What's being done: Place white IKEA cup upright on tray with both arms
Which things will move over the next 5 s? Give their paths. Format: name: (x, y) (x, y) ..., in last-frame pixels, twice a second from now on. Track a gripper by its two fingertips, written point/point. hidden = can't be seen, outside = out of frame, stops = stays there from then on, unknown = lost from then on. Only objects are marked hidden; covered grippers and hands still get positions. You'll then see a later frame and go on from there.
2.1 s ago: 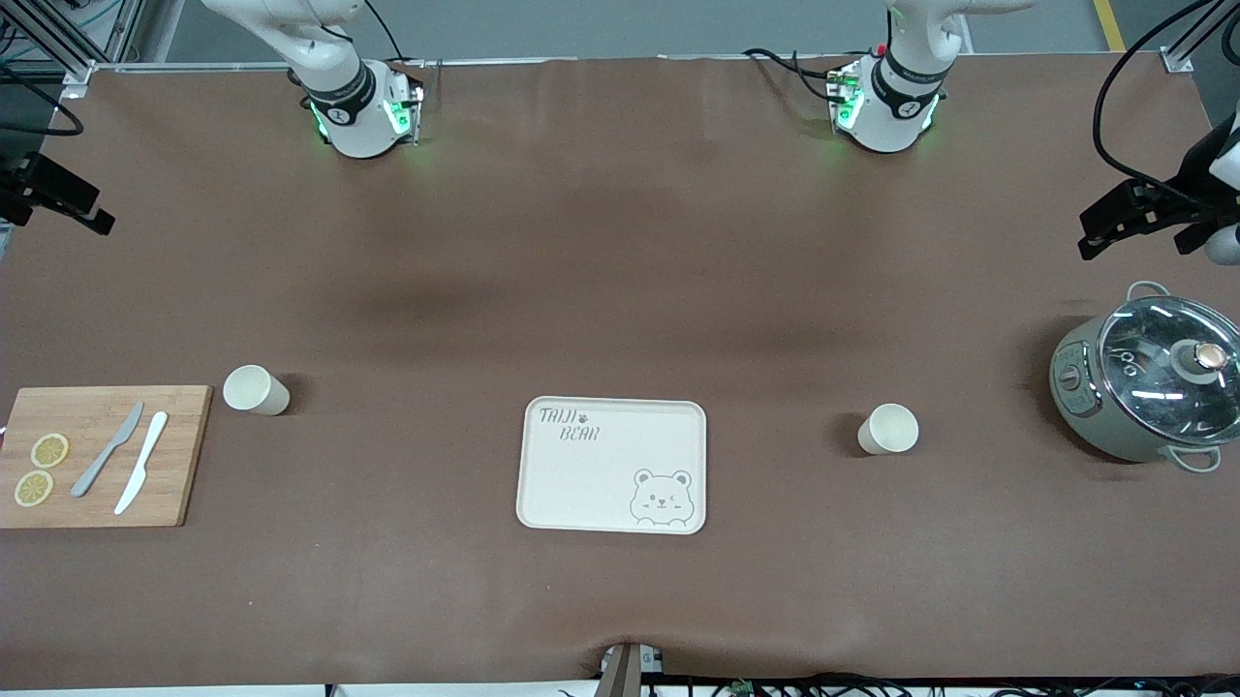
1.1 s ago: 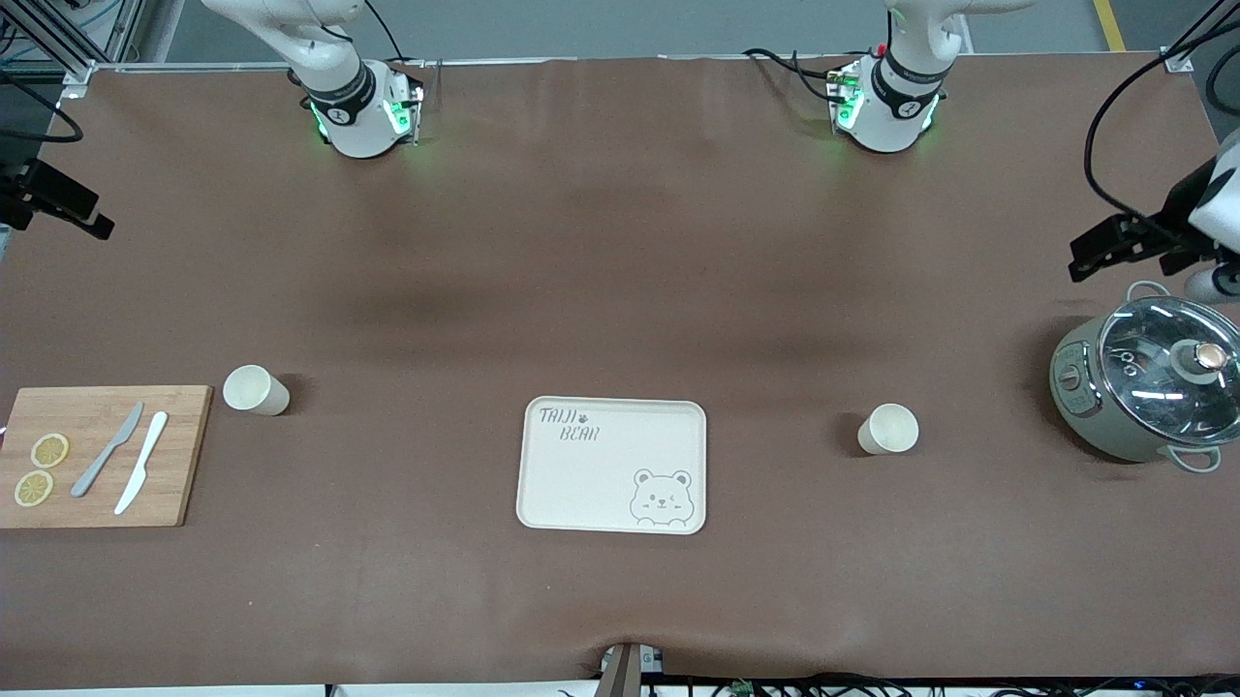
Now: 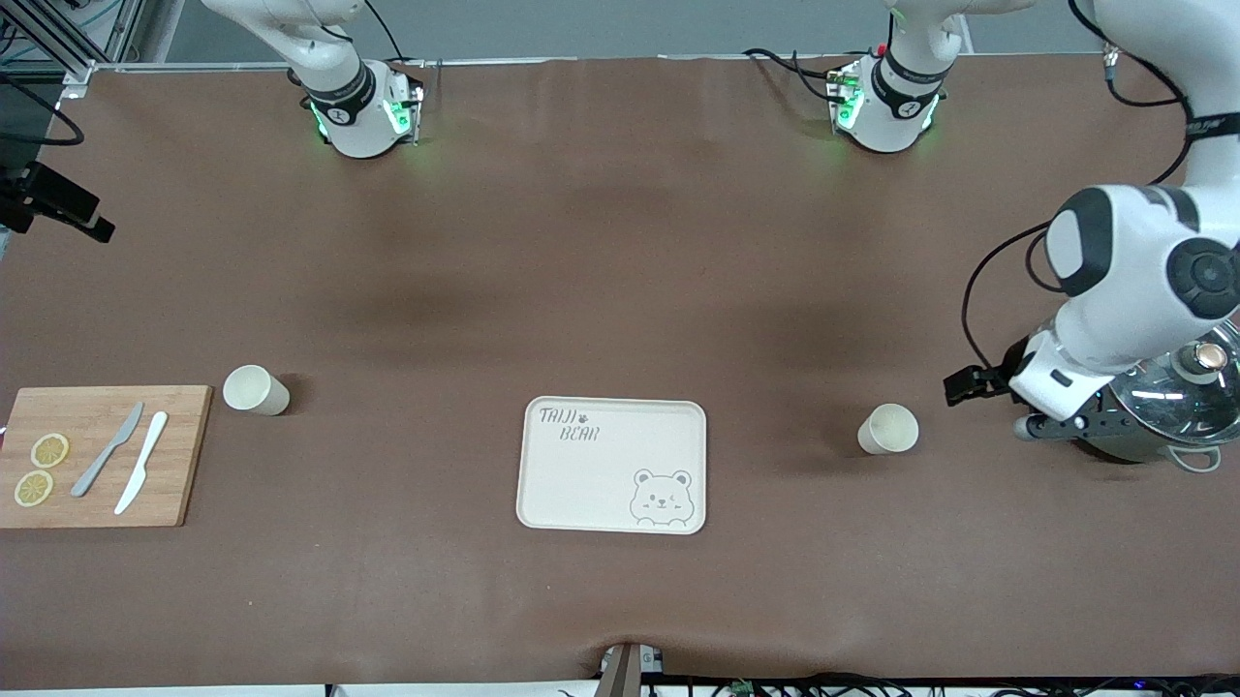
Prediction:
white cup: (887, 430) (887, 430) (885, 430) (866, 435) (799, 445) (708, 442) (669, 438) (649, 434) stops
white cup: (256, 391) (256, 391) (256, 391) (256, 391) (256, 391) (256, 391) (256, 391) (256, 391) (258, 389) (242, 394) (299, 423)
robot's left gripper: (953, 396)/(1014, 392) (900, 416)/(943, 413) (900, 423)/(921, 421) (890, 430)/(892, 430) (824, 445)/(826, 445) (722, 441)/(724, 441) (676, 430)/(677, 429) (663, 430)/(680, 427) (674, 448)/(727, 436) (763, 455)/(824, 440) (926, 432)/(997, 418)
robot's right gripper: (33, 227)/(108, 235) (68, 295)/(138, 303) (99, 302)/(165, 311) (95, 329)/(153, 330) (135, 368)/(193, 370) (166, 364)/(217, 365) (196, 375)/(233, 376) (222, 386)/(247, 386) (236, 387)/(237, 387) (216, 392)/(217, 392) (283, 422)/(284, 422)

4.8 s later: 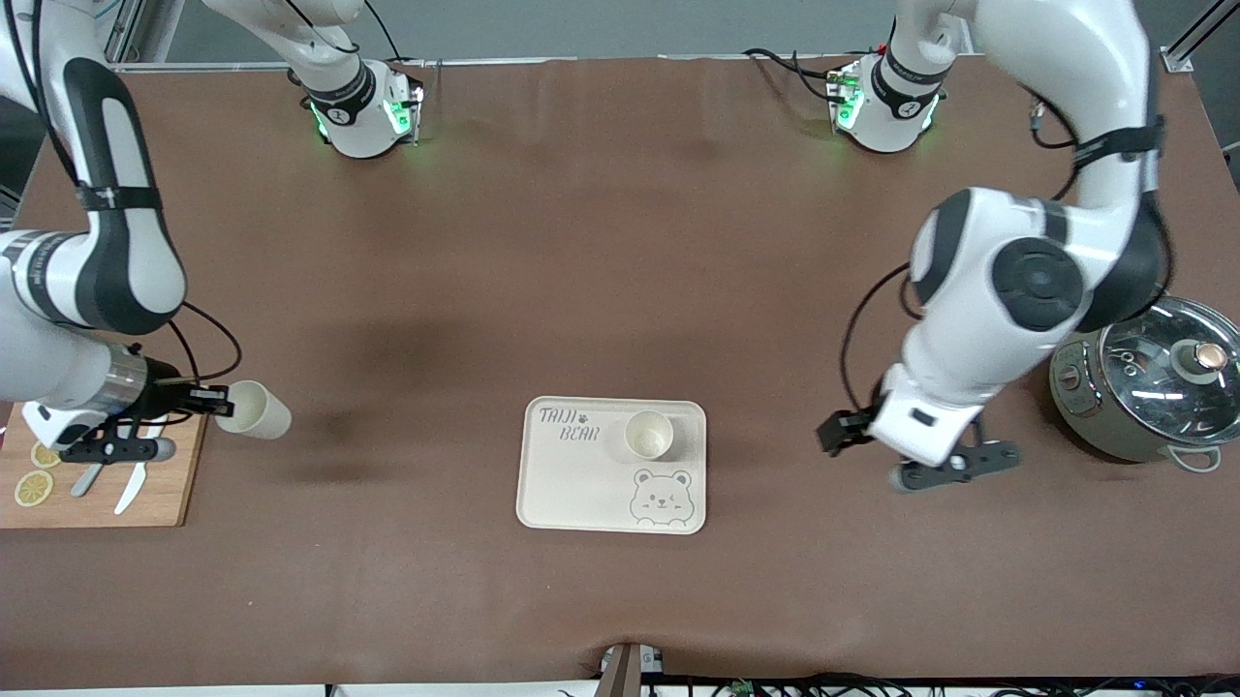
white cup: (254, 410) (350, 437) (487, 443) (508, 442) (527, 441) (541, 440) stops
robot's left gripper: (837, 448)/(903, 433) (1015, 405)/(1095, 392) (1082, 342)/(1169, 332) (1097, 295)/(1186, 284) (1089, 292)/(1178, 282) (1090, 292)/(1179, 282) (1092, 294)/(1181, 283) (1100, 292)/(1189, 281) (1104, 279)/(1194, 267) (1094, 271)/(1184, 261) (1043, 264)/(1129, 259)
robot's right gripper: (232, 411)/(233, 411) (330, 433)/(331, 433) (469, 434)/(470, 434) (501, 435)/(502, 436) (534, 424)/(534, 425) (522, 425)/(538, 434) (478, 418)/(524, 447) (347, 392)/(399, 425) (154, 344)/(215, 362) (44, 272)/(125, 276) (13, 271)/(95, 274)

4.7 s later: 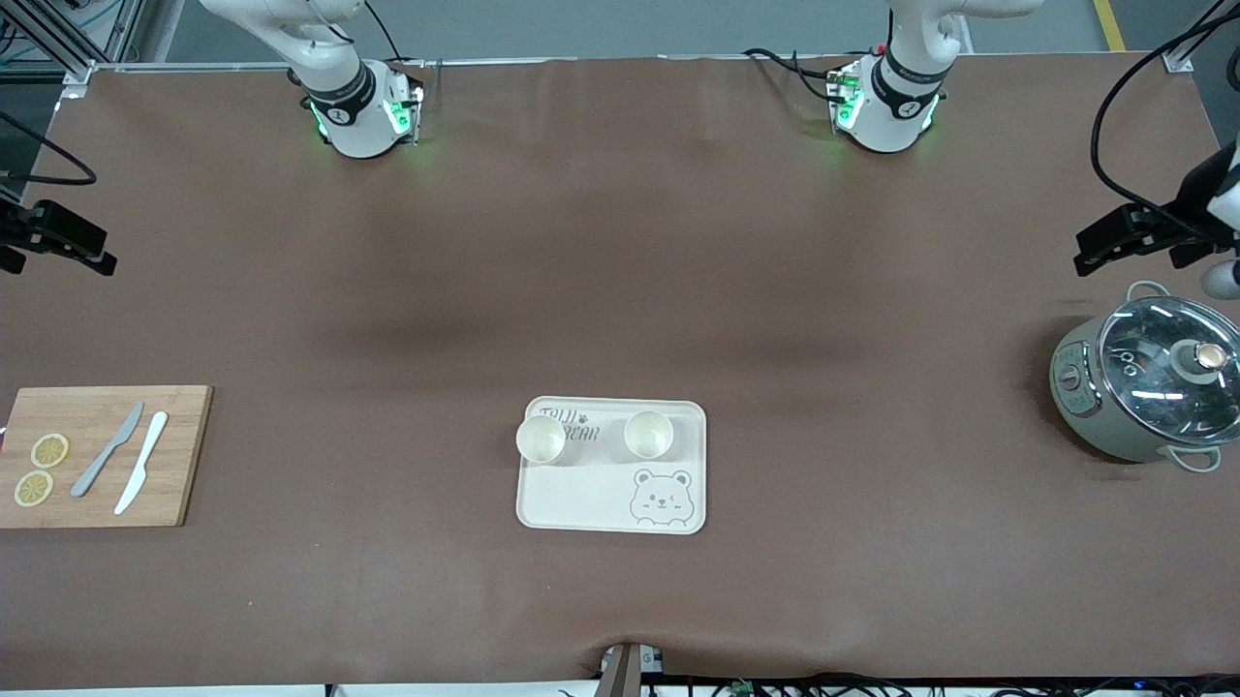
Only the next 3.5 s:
robot's left gripper: (1080, 269)/(1170, 260) (1029, 261)/(1113, 257) (1017, 249)/(1101, 247) (1022, 243)/(1106, 241) (1028, 241)/(1114, 239) (1050, 244)/(1135, 238) (1049, 250)/(1135, 246) unknown

